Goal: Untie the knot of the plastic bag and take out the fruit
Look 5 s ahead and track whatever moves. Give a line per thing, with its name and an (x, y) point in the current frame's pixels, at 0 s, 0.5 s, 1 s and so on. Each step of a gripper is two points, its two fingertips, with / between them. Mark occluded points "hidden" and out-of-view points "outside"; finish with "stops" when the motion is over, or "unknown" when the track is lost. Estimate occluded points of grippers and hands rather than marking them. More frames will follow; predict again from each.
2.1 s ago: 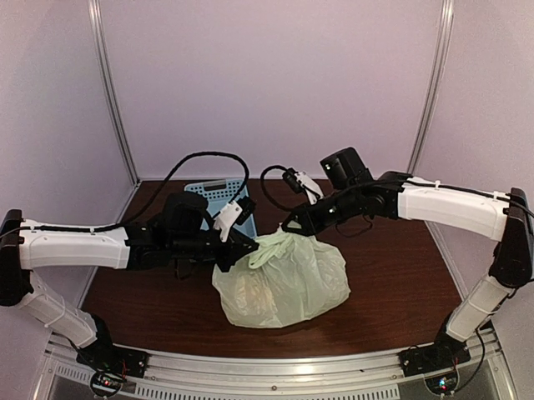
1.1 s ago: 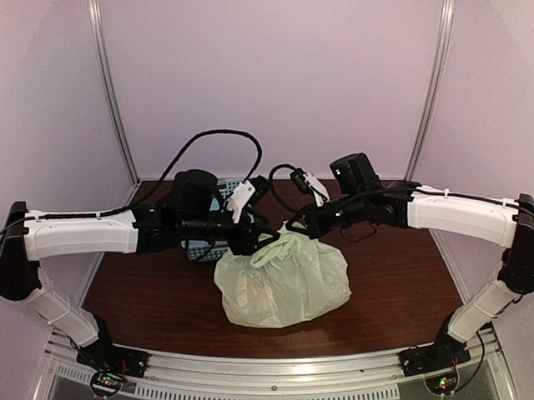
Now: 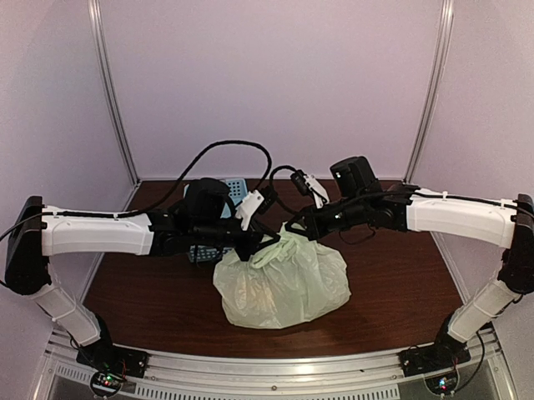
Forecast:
pale green plastic bag: (282, 282) (281, 281) (280, 279) (279, 277) (279, 275) (277, 274) (276, 272) stops
robot's left gripper: (278, 238)/(279, 238) (275, 233)/(276, 234) (270, 229)/(270, 229) (267, 226)/(267, 227) (261, 225)/(261, 225) (261, 226)/(261, 226) (260, 226)/(260, 226) (253, 225)/(254, 226) (243, 223)/(248, 227) (240, 190)/(257, 201) (259, 192)/(279, 203)
robot's right gripper: (288, 227)/(288, 227) (289, 225)/(289, 225) (290, 223)/(290, 223) (294, 223)/(294, 223) (308, 216)/(316, 213) (303, 230)/(314, 224) (306, 234)/(307, 233) (311, 230)/(311, 230) stops

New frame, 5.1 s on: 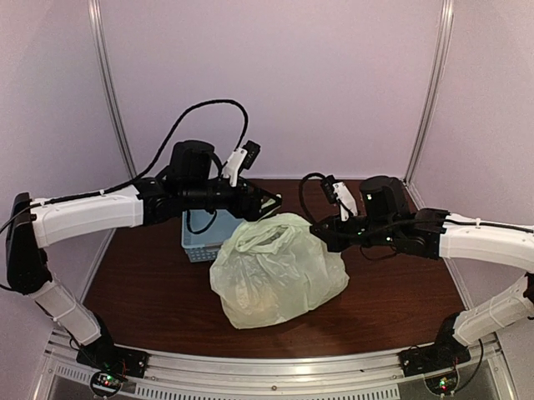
pale green plastic bag: (276, 269) (276, 269) (276, 268) (285, 254) (283, 251) (281, 262) (280, 264) (280, 264) (282, 252) (283, 238) (283, 228)
robot's left gripper: (261, 191)/(281, 202) (270, 195)/(282, 203) (276, 201)/(280, 203) (266, 179)/(267, 180) (255, 188)/(255, 188) (255, 194)/(255, 194) (255, 195)/(255, 195) (255, 195)/(255, 195) (254, 198)/(254, 198) (245, 192)/(246, 192) (245, 168)/(245, 168)
robot's right gripper: (311, 229)/(311, 229) (311, 230)/(311, 230) (311, 230)/(311, 230) (335, 217)/(335, 217) (337, 214)/(353, 213) (294, 206)/(316, 190) (268, 230)/(288, 203) (265, 238)/(285, 206) (278, 205)/(290, 193) (313, 167)/(313, 167) (341, 125)/(341, 125)

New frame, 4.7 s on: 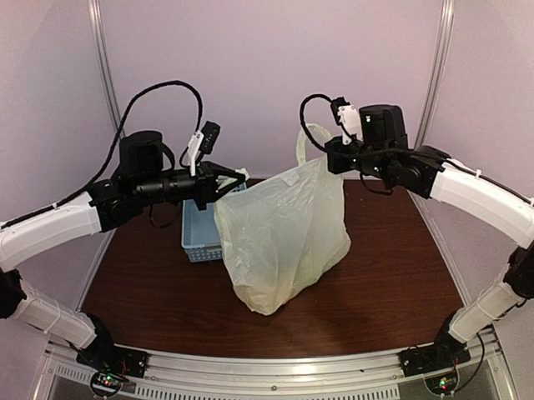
pale green plastic bag: (283, 227) (284, 228) (285, 229) (284, 232) (281, 231) (281, 231) (280, 231) (281, 238) (283, 241) stops
robot's left gripper: (243, 178)/(243, 178) (247, 170)/(247, 170) (255, 189)/(256, 190) (246, 176)/(252, 190) (231, 144)/(245, 152) (222, 158)/(239, 162) (220, 165)/(238, 167) (239, 183)/(255, 182) (269, 198)/(282, 197) (280, 219)/(290, 221) (285, 220)/(286, 220)
robot's right gripper: (328, 146)/(328, 146) (339, 132)/(339, 132) (330, 149)/(339, 149) (329, 153)/(352, 154) (314, 172)/(340, 175) (296, 176)/(322, 180) (305, 184)/(311, 186) (317, 219)/(317, 219) (322, 224)/(322, 224) (325, 216)/(325, 216) (326, 220)/(326, 220)

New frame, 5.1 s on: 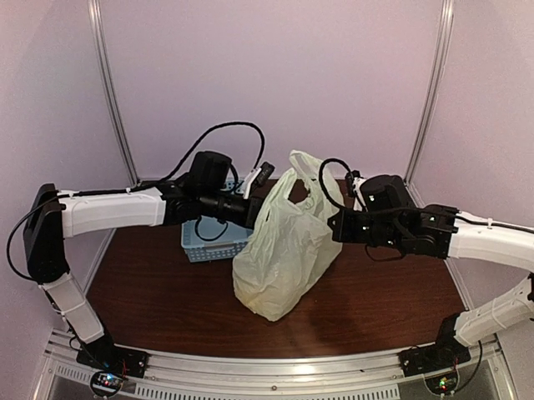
robot's left gripper: (284, 220)/(284, 220) (251, 209)/(251, 209) (233, 196)/(233, 196) (226, 189)/(239, 191) (236, 158)/(250, 168) (263, 187)/(278, 197) (271, 183)/(283, 192) (278, 191)/(288, 199) (280, 196)/(287, 201) (274, 230)/(274, 230) (251, 257)/(251, 257)
robot's right gripper: (329, 222)/(329, 222) (353, 245)/(353, 245) (362, 250)/(362, 250) (345, 234)/(367, 232) (329, 210)/(356, 194) (302, 230)/(324, 197) (307, 232)/(330, 197) (307, 222)/(329, 192) (310, 193)/(319, 185) (323, 176)/(327, 173) (333, 168)/(338, 166)

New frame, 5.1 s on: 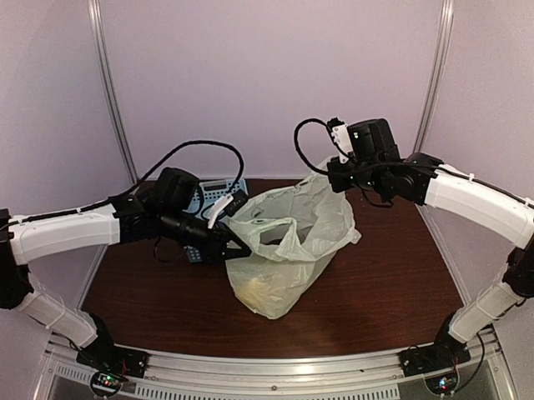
robot's left gripper: (248, 251)/(250, 253) (266, 189)/(276, 199) (270, 211)/(282, 221) (271, 223)/(280, 232) (274, 231)/(275, 233) (253, 256)/(253, 256) (248, 264)/(250, 273) (239, 241)/(242, 261) (246, 194)/(262, 214) (247, 204)/(268, 223) (249, 212)/(267, 229)
robot's right gripper: (330, 167)/(334, 166) (325, 169)/(329, 168) (323, 171)/(327, 169) (323, 171)/(327, 169) (328, 169)/(331, 168) (350, 154)/(353, 154) (339, 162)/(348, 162) (342, 154)/(367, 152) (334, 193)/(361, 187) (328, 206)/(356, 199) (345, 201)/(374, 194)

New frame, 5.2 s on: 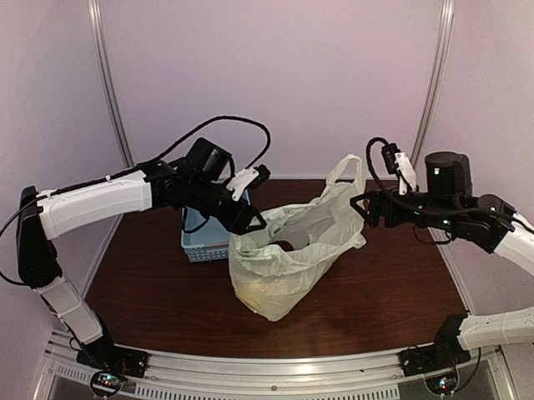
pale green plastic bag: (293, 249) (293, 249) (292, 252) (291, 258) (289, 265) (293, 261) (295, 261) (296, 261) (291, 257) (285, 253) (285, 253)
robot's left gripper: (254, 216)/(265, 226) (261, 223)/(261, 223) (262, 228)/(262, 228) (260, 218)/(260, 218) (256, 212)/(257, 213) (226, 208)/(250, 216) (229, 244)/(248, 243) (242, 254)/(260, 251) (243, 267)/(243, 267) (237, 273)/(238, 273) (237, 272)/(237, 272)
robot's right gripper: (350, 202)/(376, 196) (295, 236)/(315, 226) (274, 241)/(297, 232) (285, 297)/(310, 287) (286, 319)/(310, 308) (285, 264)/(315, 255) (268, 264)/(299, 255) (266, 262)/(297, 253) (276, 249)/(306, 241) (271, 248)/(296, 239) (272, 249)/(295, 239)

